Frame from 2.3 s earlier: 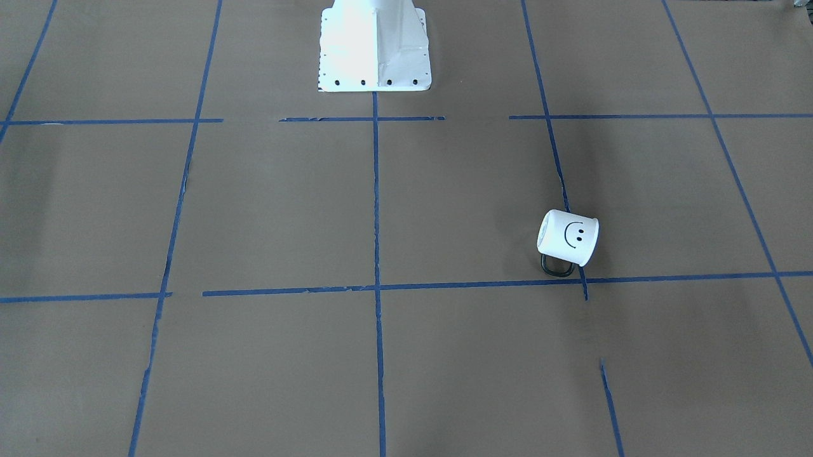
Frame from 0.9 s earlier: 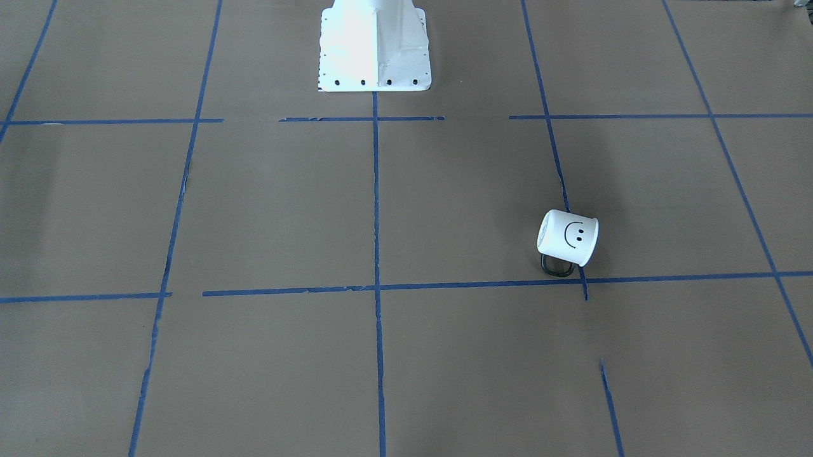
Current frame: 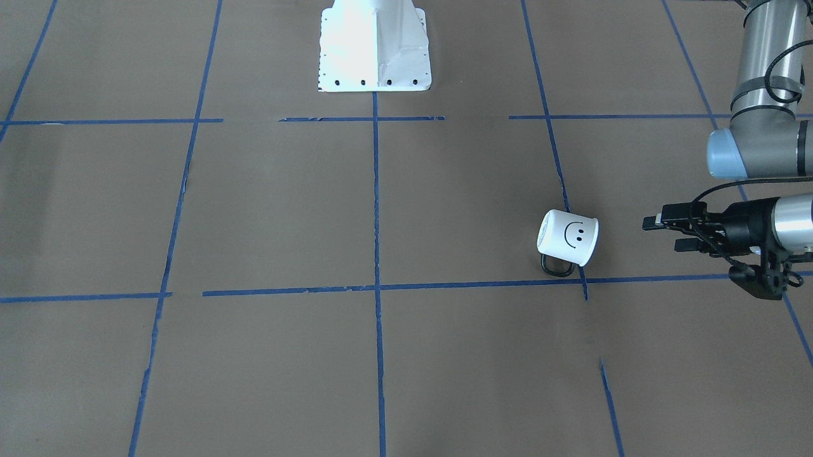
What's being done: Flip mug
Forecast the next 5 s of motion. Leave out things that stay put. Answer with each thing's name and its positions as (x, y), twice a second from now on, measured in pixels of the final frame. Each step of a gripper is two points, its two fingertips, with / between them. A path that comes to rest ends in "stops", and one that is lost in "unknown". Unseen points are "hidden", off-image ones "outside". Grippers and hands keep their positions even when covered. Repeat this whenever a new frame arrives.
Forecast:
robot's left gripper: (677, 245)/(646, 224) (659, 245)/(638, 229) (646, 244)/(627, 224) (641, 246)/(621, 219) (644, 248)/(620, 217) (647, 249)/(622, 221) (647, 251)/(624, 227) (634, 250)/(614, 228) (611, 248)/(591, 225) (595, 244)/(575, 221) (588, 240)/(570, 220)

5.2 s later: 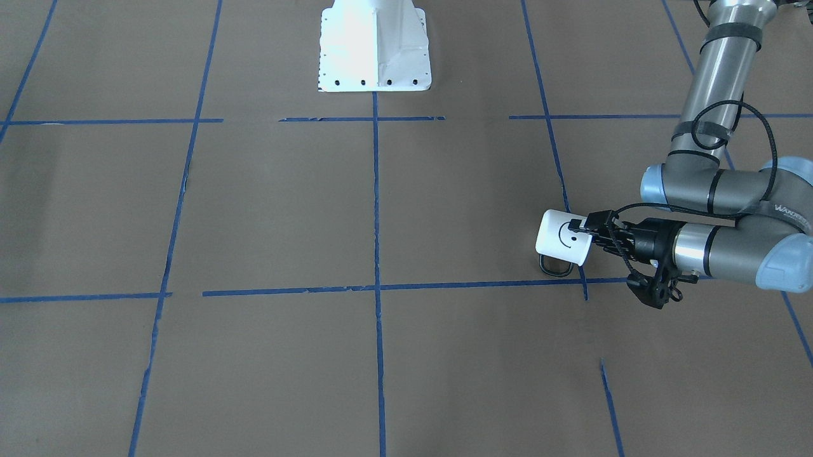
white smiley mug with black handle: (564, 240) (551, 230) (537, 220) (517, 213) (462, 217) (432, 219) (410, 220) (388, 221) (386, 216) (384, 211) (381, 205)
robot's left gripper: (581, 235)/(570, 222) (566, 213)/(564, 212) (548, 190)/(547, 188) (516, 190)/(514, 189) (456, 195)/(454, 193) (402, 189)/(399, 189) (380, 195)/(377, 195) (367, 205)/(364, 205) (370, 203)/(367, 203) (367, 193)/(364, 193) (369, 186)/(358, 183)

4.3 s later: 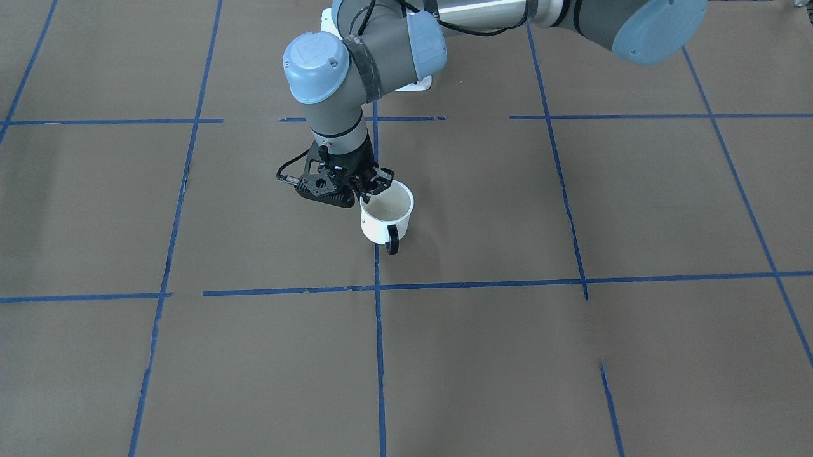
robot's left gripper: (369, 199)/(366, 198) (365, 189)/(362, 188) (375, 185)/(347, 177) (392, 177)/(346, 163) (466, 184)/(413, 169) (597, 230)/(541, 210) (783, 229)/(723, 214) outside outside outside outside

